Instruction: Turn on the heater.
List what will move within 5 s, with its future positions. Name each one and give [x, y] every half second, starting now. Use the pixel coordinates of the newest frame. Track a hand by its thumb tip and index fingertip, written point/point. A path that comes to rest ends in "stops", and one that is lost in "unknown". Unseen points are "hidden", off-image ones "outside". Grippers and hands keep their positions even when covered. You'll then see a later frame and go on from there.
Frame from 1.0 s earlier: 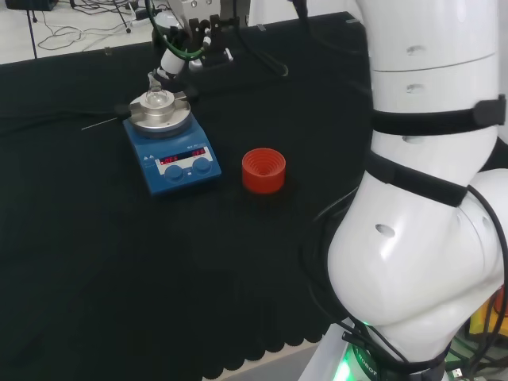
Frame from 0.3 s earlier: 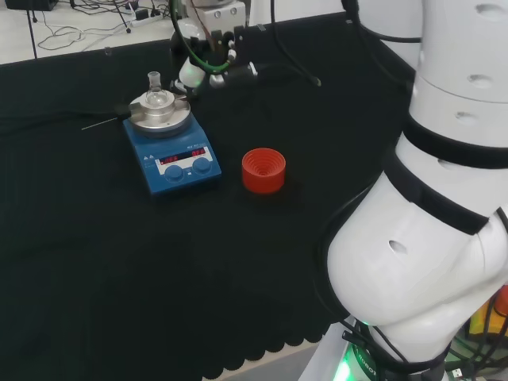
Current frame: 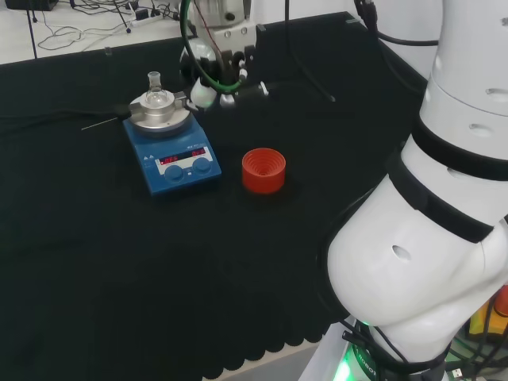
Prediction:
robot hand: [185, 83]/[191, 107] [191, 113]/[201, 133] [186, 135]/[200, 156] [180, 145]/[199, 164] [177, 156]/[199, 172] [179, 158]/[201, 175] [174, 163]/[198, 178] stops

